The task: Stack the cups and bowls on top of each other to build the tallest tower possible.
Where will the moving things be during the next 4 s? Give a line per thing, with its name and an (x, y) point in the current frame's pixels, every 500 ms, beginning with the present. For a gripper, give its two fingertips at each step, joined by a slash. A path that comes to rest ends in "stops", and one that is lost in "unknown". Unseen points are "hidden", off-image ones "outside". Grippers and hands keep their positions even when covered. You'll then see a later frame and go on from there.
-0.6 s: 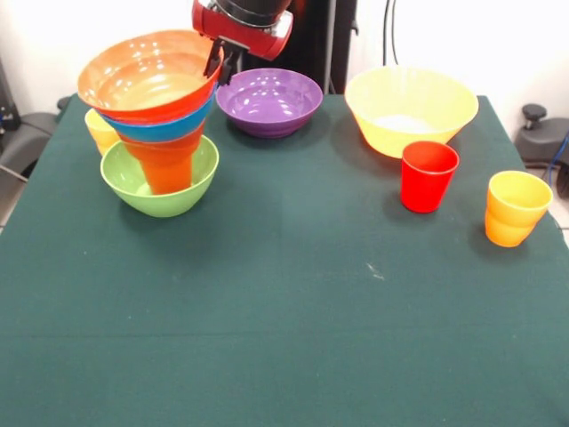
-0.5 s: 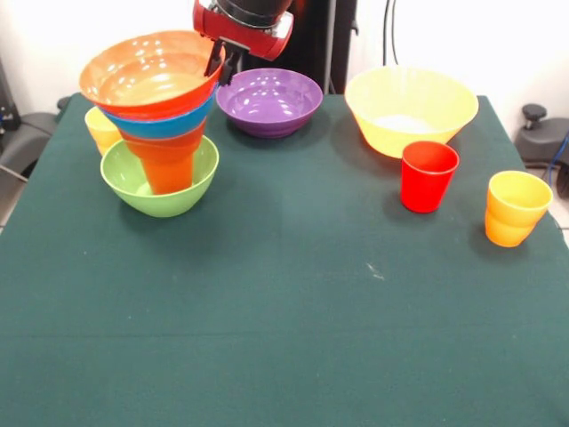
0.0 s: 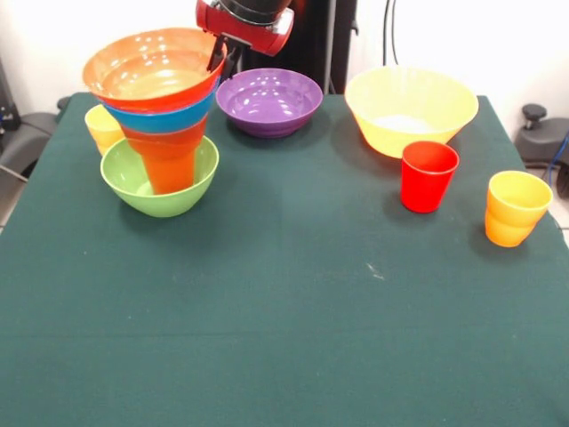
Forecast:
gripper: (221, 77)/(221, 77) (220, 75)/(218, 74) (233, 84)/(202, 72) (233, 86)/(202, 74) (235, 78)/(205, 66) (244, 50)/(211, 36) (253, 35)/(220, 20) (282, 41)/(247, 28) (323, 55)/(287, 43)

